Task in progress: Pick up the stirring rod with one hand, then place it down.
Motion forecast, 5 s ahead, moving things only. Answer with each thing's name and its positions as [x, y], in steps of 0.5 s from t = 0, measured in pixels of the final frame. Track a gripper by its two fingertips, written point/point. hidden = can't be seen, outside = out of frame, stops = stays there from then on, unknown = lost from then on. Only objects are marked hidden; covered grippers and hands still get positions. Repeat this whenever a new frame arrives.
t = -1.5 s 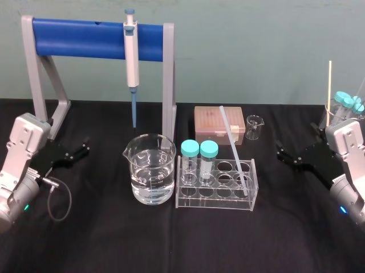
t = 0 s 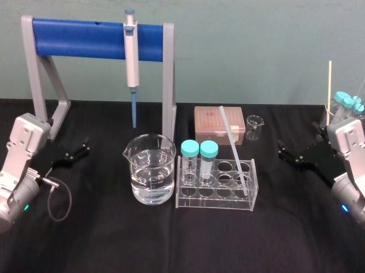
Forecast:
robot's right gripper: [278, 140]/[309, 124] [278, 113]/[309, 105] [240, 105]/[269, 95] [217, 113]/[244, 99] [212, 123]/[238, 107] [214, 128]/[240, 113] [212, 127]/[238, 113] [210, 126]/[235, 112] [214, 124]/[231, 114] [221, 121]/[227, 118] [224, 120]/[226, 118]

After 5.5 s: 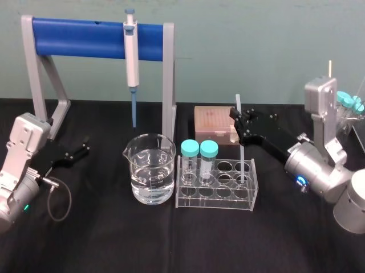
white stirring rod: [241, 139] [243, 136] [255, 90] [266, 67] [266, 70] [265, 73] [265, 75] [264, 76] [263, 76] stops
robot's right gripper: [230, 110]/[232, 108] [234, 106]/[237, 104] [253, 47]/[256, 45] [263, 31]/[266, 30] [262, 36]/[265, 35] [261, 39]/[264, 37] [260, 41]/[263, 39] [259, 42]/[262, 40] [257, 42]/[261, 41] stops

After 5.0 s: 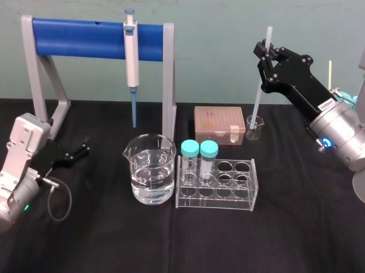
white stirring rod: [261, 78] [260, 80] [252, 107] [247, 121] [244, 120] [243, 123] [241, 130] [241, 135] [241, 140] [242, 145] [242, 149]
robot's right gripper: [256, 44]/[259, 42] [254, 47]/[257, 45] [240, 79]/[243, 77] [238, 91]/[241, 90] [235, 89]/[238, 88] [234, 92]/[236, 90] [231, 101]/[234, 100] [230, 106]/[233, 105] [231, 110]/[234, 109] [232, 115]/[235, 114] [231, 119]/[234, 118]

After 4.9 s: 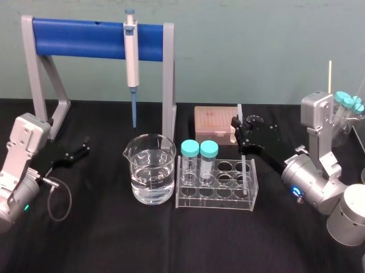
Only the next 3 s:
robot's right gripper: [232, 119]/[234, 117] [231, 120]/[234, 118] [223, 121]/[238, 114] [227, 107]/[255, 96] [260, 108]/[293, 101] [261, 115]/[293, 108] [260, 114]/[293, 107]

